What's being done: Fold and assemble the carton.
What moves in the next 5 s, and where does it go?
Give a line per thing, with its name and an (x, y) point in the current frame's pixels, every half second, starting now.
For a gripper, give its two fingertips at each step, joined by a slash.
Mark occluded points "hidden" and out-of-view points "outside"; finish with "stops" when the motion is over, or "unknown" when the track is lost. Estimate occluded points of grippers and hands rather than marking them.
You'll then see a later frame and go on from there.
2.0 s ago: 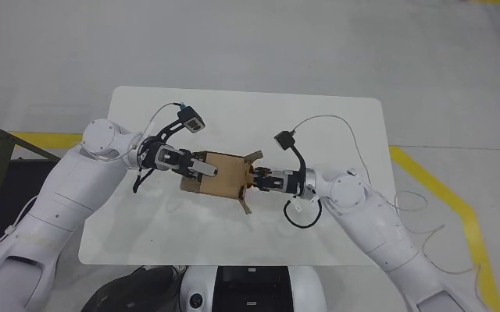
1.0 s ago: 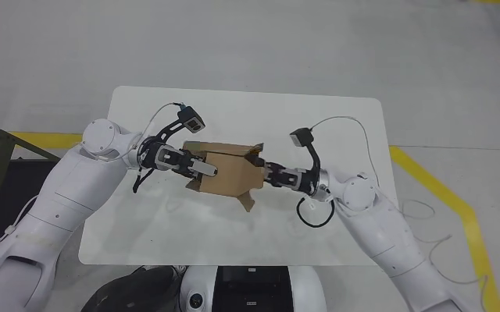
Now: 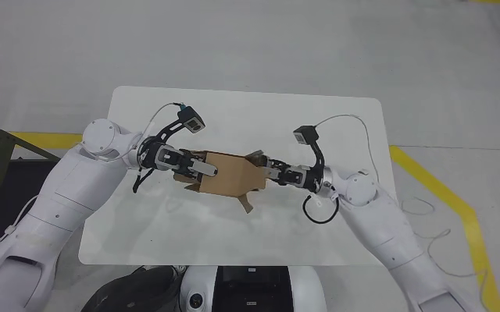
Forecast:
brown cardboard carton: (223, 174) (221, 175) (221, 175) (221, 174) (221, 172) (222, 166) (218, 145) (224, 140) (230, 150) (232, 158) (232, 165)
robot's left gripper: (218, 173)/(218, 173) (218, 173)/(218, 173) (218, 173)/(218, 173) (218, 173)/(218, 173) (218, 173)/(218, 173) (220, 168)/(220, 168) (215, 140)/(215, 140) (224, 133)/(224, 133) (228, 143)/(228, 143) (233, 152)/(233, 152) (234, 154)/(234, 154)
robot's right gripper: (258, 172)/(251, 164) (242, 178)/(237, 170) (231, 179)/(231, 175) (232, 177)/(232, 176) (233, 178)/(233, 177) (261, 176)/(258, 160) (283, 206)/(270, 159) (267, 227)/(249, 176) (269, 219)/(255, 166) (265, 215)/(251, 164) (272, 209)/(256, 161)

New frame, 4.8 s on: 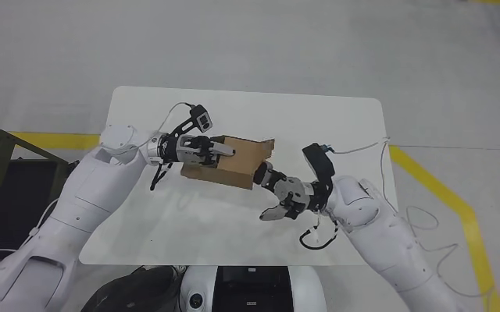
robot's left gripper: (236, 153)/(236, 153) (231, 160)/(231, 159) (231, 166)/(231, 166) (231, 160)/(230, 160) stops
robot's right gripper: (263, 221)/(247, 170) (287, 194)/(273, 150) (283, 190)/(267, 149) (282, 214)/(259, 168) (272, 215)/(249, 170) (276, 209)/(254, 166) (303, 205)/(278, 157) (292, 203)/(272, 158) (285, 205)/(266, 163) (274, 210)/(254, 167) (270, 215)/(249, 172)

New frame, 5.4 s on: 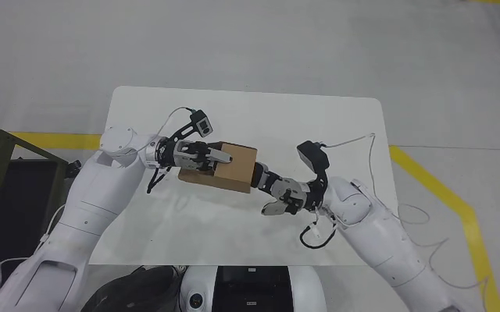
brown cardboard carton: (225, 166) (224, 166) (224, 166) (221, 168) (221, 177) (223, 174) (224, 172) (224, 172) (222, 177) stops
robot's left gripper: (233, 160)/(233, 160) (230, 158)/(230, 158) (230, 158)/(230, 158) (228, 159)/(228, 159) (228, 170)/(228, 170) (232, 169)/(232, 169) (234, 165)/(234, 165) (235, 168)/(235, 167) (230, 176)/(230, 176) stops
robot's right gripper: (265, 214)/(243, 173) (275, 205)/(253, 166) (279, 208)/(256, 167) (285, 201)/(263, 161) (290, 206)/(266, 168) (289, 198)/(259, 172) (290, 196)/(257, 174) (287, 195)/(255, 176) (293, 199)/(256, 190) (281, 204)/(242, 202) (278, 200)/(238, 198)

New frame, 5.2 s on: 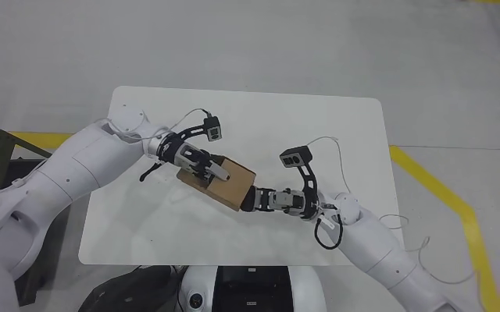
brown cardboard carton: (221, 181) (218, 180) (211, 176) (209, 175) (209, 174) (218, 170) (228, 166) (233, 162) stops
robot's left gripper: (229, 179)/(229, 179) (226, 177)/(226, 177) (217, 169)/(217, 168) (225, 160)/(226, 160) (223, 177)/(223, 177) (224, 170)/(224, 170) (238, 167)/(239, 167) (239, 159)/(280, 170) (237, 166)/(284, 168) (215, 150)/(249, 138) (197, 136)/(214, 132)
robot's right gripper: (278, 198)/(237, 197) (285, 196)/(246, 192) (299, 198)/(257, 190) (287, 199)/(256, 186) (299, 179)/(270, 166) (314, 174)/(283, 159) (314, 176)/(284, 161) (316, 174)/(286, 161) (313, 173)/(284, 160) (305, 173)/(279, 160) (293, 174)/(272, 161)

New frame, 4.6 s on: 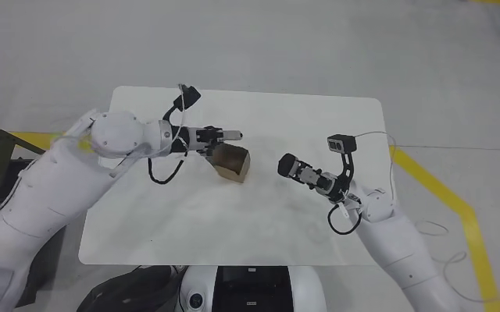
brown cardboard carton: (232, 162) (233, 163) (234, 163) (235, 163) (235, 163) (235, 163) (235, 163) (235, 163) (235, 164) (233, 170) (231, 175)
robot's left gripper: (211, 146)/(241, 135) (188, 133)/(208, 131) (164, 125)/(201, 142) (163, 125)/(200, 141) (147, 106)/(185, 132) (174, 119)/(194, 167) (166, 118)/(185, 167) stops
robot's right gripper: (301, 174)/(277, 161) (292, 173)/(272, 160) (277, 175)/(263, 158) (278, 171)/(264, 154) (271, 180)/(268, 149) (261, 174)/(267, 141) (253, 171)/(263, 137) (251, 169)/(265, 133) (256, 146)/(280, 117) (250, 158)/(270, 127) (245, 184)/(260, 147)

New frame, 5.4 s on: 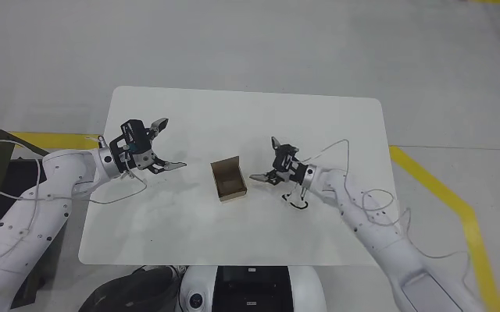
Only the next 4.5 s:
brown cardboard carton: (229, 179) (229, 179) (225, 181) (218, 183) (217, 183) (218, 183) (227, 184) (238, 183) (241, 183) (242, 183)
robot's left gripper: (166, 118)/(185, 167) (166, 118)/(185, 167) (166, 118)/(185, 167) (166, 118)/(185, 167) (166, 128)/(185, 173) (182, 135)/(196, 179) (206, 129)/(214, 174) (233, 121)/(233, 167) (223, 113)/(227, 157) (210, 143)/(212, 188)
robot's right gripper: (249, 179)/(267, 141) (243, 183)/(264, 144) (234, 185)/(255, 147) (227, 188)/(248, 148) (232, 191)/(250, 151) (238, 181)/(257, 140) (248, 177)/(268, 138) (265, 183)/(285, 145) (261, 202)/(274, 159) (259, 198)/(273, 155)

